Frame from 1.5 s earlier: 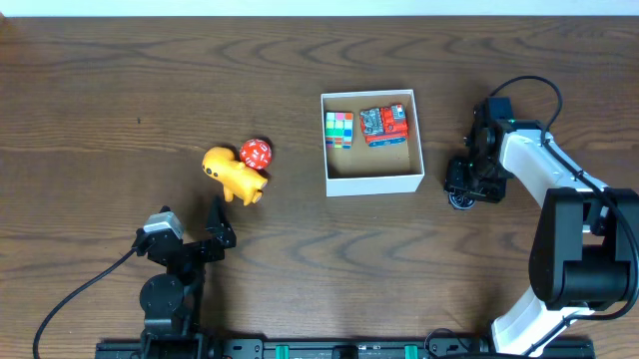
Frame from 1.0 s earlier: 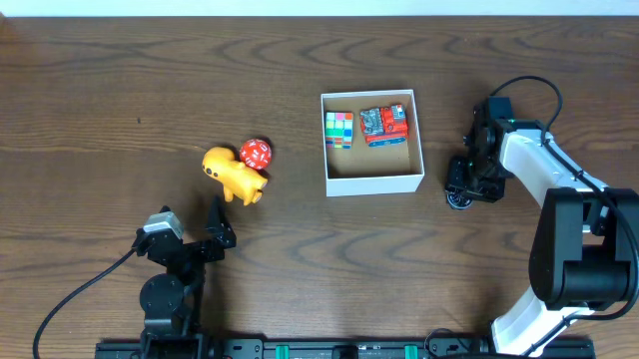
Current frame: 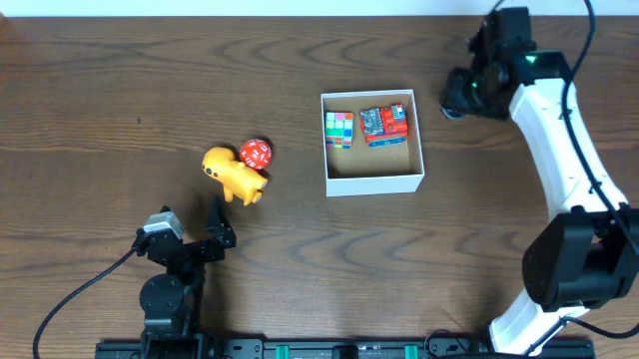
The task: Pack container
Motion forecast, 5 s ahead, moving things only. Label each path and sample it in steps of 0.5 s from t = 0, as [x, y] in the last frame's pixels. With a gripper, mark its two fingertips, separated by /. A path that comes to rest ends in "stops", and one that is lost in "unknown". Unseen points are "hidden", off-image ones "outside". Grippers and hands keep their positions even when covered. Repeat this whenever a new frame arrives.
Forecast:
black round disc: [453, 106] hidden hidden hidden hidden hidden hidden [350, 120] [353, 114] stops
robot's right gripper: [443, 98]/[466, 103] [384, 73]/[407, 73] [341, 84]/[365, 84] [333, 98]/[356, 99] [334, 104]/[358, 104] [334, 107]/[358, 107] [329, 105]/[362, 106] [344, 93]/[374, 96] [410, 46]/[440, 55] [489, 59]/[537, 73] [521, 63]/[570, 80]

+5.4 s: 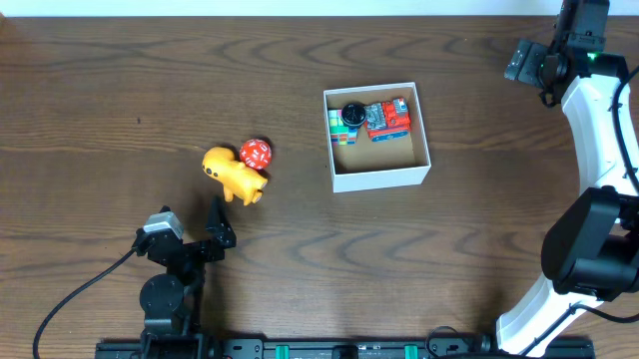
robot's left gripper: [169, 207]/[216, 198] [155, 200]/[205, 189] [151, 115]/[204, 99] [208, 118]/[249, 104] [201, 148]/[228, 111] [208, 166]/[231, 125] [208, 183]/[234, 142] [205, 176]/[224, 146] [200, 176]/[219, 146] [205, 175]/[224, 147] [209, 181]/[228, 153]

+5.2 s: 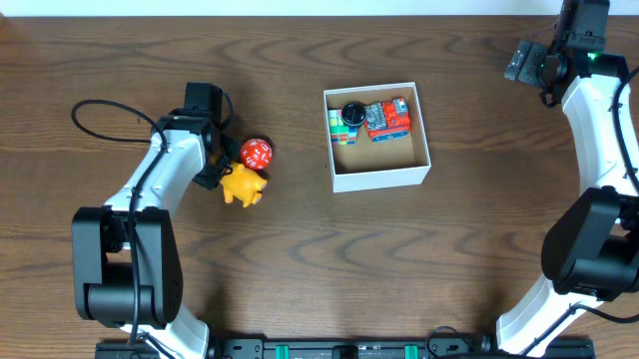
yellow toy animal: [235, 177] [235, 178] [231, 150] [263, 54] [302, 40] [333, 54] [339, 71] [344, 85] [362, 106] [366, 127] [369, 145]
robot's left gripper: [214, 173]/[223, 160] [219, 171]/[224, 163] [213, 145]/[217, 142] [253, 18]/[254, 18] [311, 28]/[312, 28] [326, 40]/[327, 40] [348, 64]/[349, 64] [353, 72]/[353, 73] [371, 91]/[371, 92] [382, 111]/[382, 112] [381, 136]/[382, 137]

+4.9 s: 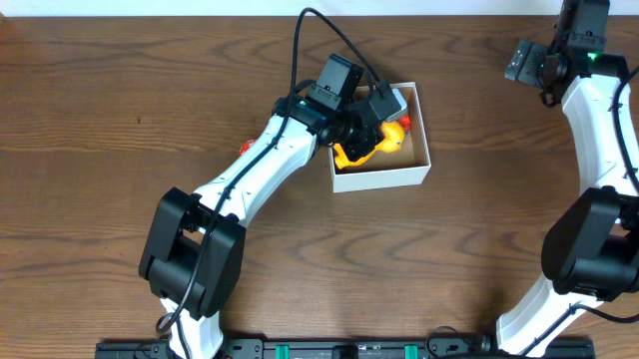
red many-sided die: [256, 155] [256, 155] [256, 155] [256, 155] [256, 155] [259, 146] [336, 71] [392, 89] [400, 118] [400, 130] [402, 134]
robot's left gripper: [382, 135]/[382, 136] [373, 133]/[384, 153] [359, 85]/[375, 103] [245, 124]/[278, 118] [237, 156]/[276, 143] [256, 141]/[260, 140] [338, 20]/[344, 23] [404, 83]/[408, 88] [401, 122]/[406, 126] [387, 109]/[416, 135] [391, 101]/[419, 128]

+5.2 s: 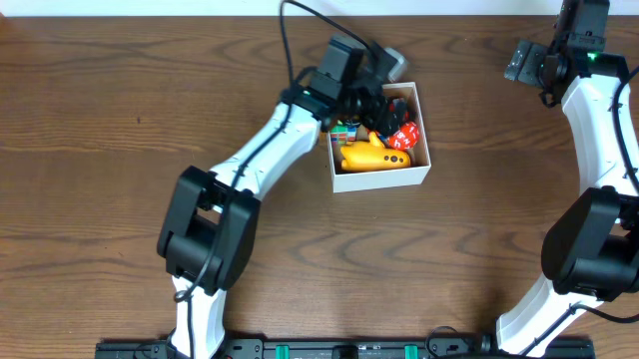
robot's left gripper: [384, 91]/[415, 116] [222, 58]/[264, 41] [177, 67]/[215, 43] stops
robot's right gripper: [521, 63]/[570, 80] [521, 63]/[570, 80] [521, 63]/[570, 80] [521, 63]/[570, 80] [521, 63]/[570, 80] [533, 37]/[585, 60] outside [552, 168]/[617, 186] [487, 179]/[546, 180] [478, 191]/[535, 191] [471, 200]/[526, 200]

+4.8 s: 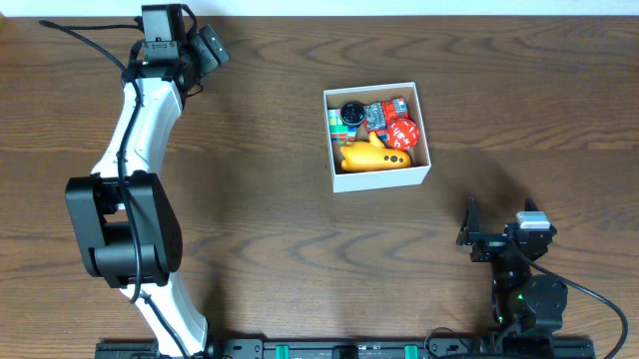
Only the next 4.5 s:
robot's left gripper: [177, 67]/[216, 44] [177, 67]/[216, 44] [177, 67]/[216, 44] [177, 67]/[216, 44] [177, 67]/[216, 44] [177, 67]/[216, 44] [166, 57]/[208, 34] [65, 114]/[133, 85] [103, 180]/[161, 158] [135, 195]/[184, 179]

